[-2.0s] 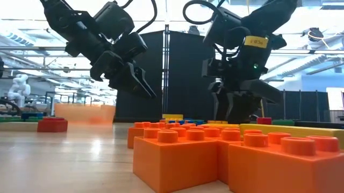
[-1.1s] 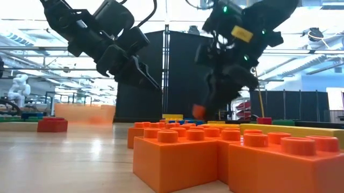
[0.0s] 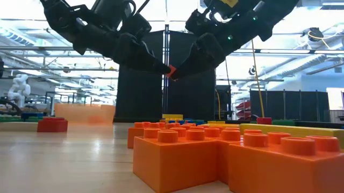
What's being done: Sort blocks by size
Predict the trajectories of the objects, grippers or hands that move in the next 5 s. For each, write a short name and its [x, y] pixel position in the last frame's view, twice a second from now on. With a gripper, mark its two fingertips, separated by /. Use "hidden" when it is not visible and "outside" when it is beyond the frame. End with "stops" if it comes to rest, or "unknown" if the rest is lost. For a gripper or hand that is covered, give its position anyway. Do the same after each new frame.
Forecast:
small orange block: [171, 72] [171, 72] [171, 71] [165, 73] [151, 78] [128, 86] [108, 93] [100, 96] [102, 97] [103, 98] [99, 115]
robot's left gripper: [172, 73]/[170, 71] [172, 71]/[171, 70] [172, 70]/[172, 69] [168, 72]/[169, 71] [147, 78]/[149, 78] [123, 84]/[127, 85] [101, 93]/[106, 94] [97, 94]/[103, 96] [100, 95]/[105, 96] stops
robot's right gripper: [172, 76]/[173, 76] [172, 76]/[173, 76] [172, 76]/[174, 76] [182, 90]/[184, 89] [186, 94]/[188, 93] [186, 94]/[189, 93] [185, 93]/[188, 92] stops

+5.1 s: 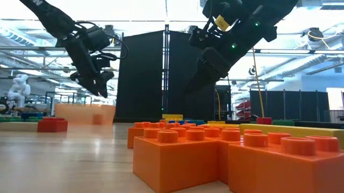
robot's left gripper: [97, 96]/[106, 97] [112, 91]/[119, 92] [130, 84]/[134, 82] [143, 71]/[144, 68] [133, 77]/[130, 76] [133, 70]/[127, 67] [137, 59]/[129, 54] [138, 56]/[130, 50] [132, 56]/[122, 49] [133, 57]/[125, 52] [137, 75]/[133, 74]
robot's right gripper: [184, 92]/[187, 92] [180, 83]/[184, 84] [212, 81]/[215, 82] [227, 83]/[229, 86] [196, 77]/[199, 81] [191, 100]/[194, 101] [201, 97]/[196, 103] [190, 96]/[191, 98] [203, 114]/[202, 110] [203, 116]/[200, 112] [201, 125]/[197, 123]

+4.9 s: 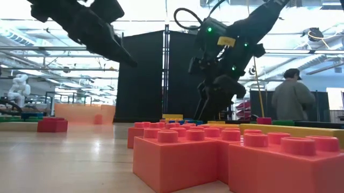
long blue block: [187, 125] [187, 125] [187, 125] [187, 125] [187, 125] [187, 125] [190, 108] [208, 80] [237, 65] [258, 62] hidden
robot's left gripper: [137, 67]/[133, 65] [138, 85]/[134, 87] [122, 85]/[117, 87] [122, 87]/[119, 87] [124, 85]/[120, 85] [125, 83]/[122, 82] [127, 81]/[124, 79] [138, 61]/[134, 57] [150, 44]/[147, 36] [162, 49]/[159, 42] [162, 52]/[160, 46]
robot's right gripper: [199, 124]/[196, 121] [197, 123]/[194, 121] [190, 115]/[187, 116] [192, 114]/[192, 114] [197, 133]/[197, 131] [198, 133]/[197, 131] [195, 110]/[195, 110] [222, 83]/[220, 85] [251, 67]/[247, 71] [273, 64]/[269, 68] outside

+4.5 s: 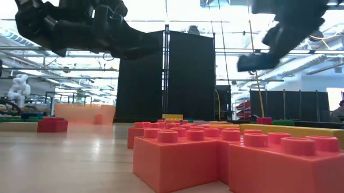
robot's left gripper: [162, 49]/[159, 42] [162, 52]/[160, 46] [162, 54]/[161, 48] [162, 54]/[161, 49] [163, 53]/[161, 49] [162, 53]/[160, 48] [162, 53]/[159, 48] [162, 54]/[161, 50] [162, 61]/[161, 58] [160, 70]/[161, 68] [158, 77]/[158, 75]
robot's right gripper: [273, 64]/[269, 68] outside outside outside outside outside outside outside outside [333, 101]/[338, 100] [342, 114]/outside

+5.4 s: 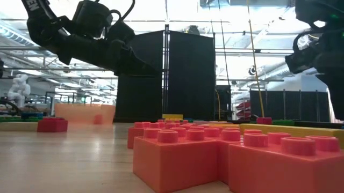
robot's left gripper: [158, 75]/[158, 73] [158, 75]/[158, 73] [158, 75]/[158, 73] [158, 75]/[158, 73] [158, 75]/[158, 73] [158, 76]/[158, 73] [158, 76]/[158, 74] [158, 76]/[158, 74] [160, 71]/[160, 69] stops
robot's right gripper: [342, 120]/outside outside outside outside outside outside [332, 98]/[330, 103] outside outside outside outside

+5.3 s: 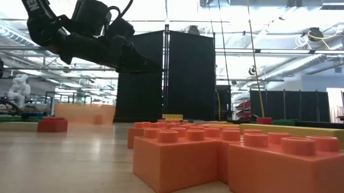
robot's left gripper: [160, 71]/[160, 68] [160, 70]/[159, 67] [160, 70]/[159, 67] [159, 73]/[159, 70] [158, 74]/[159, 71] [157, 77]/[158, 73] [156, 80]/[156, 77] [154, 85]/[154, 83] [154, 86]/[154, 83] [141, 104]/[138, 104] [119, 102]/[116, 102]
robot's right gripper: outside outside outside outside [318, 69]/[325, 70] [274, 69]/[278, 73] [244, 85]/[246, 87] [215, 95]/[217, 95] [201, 91]/[205, 91] [196, 90]/[201, 90] [190, 87]/[196, 87]

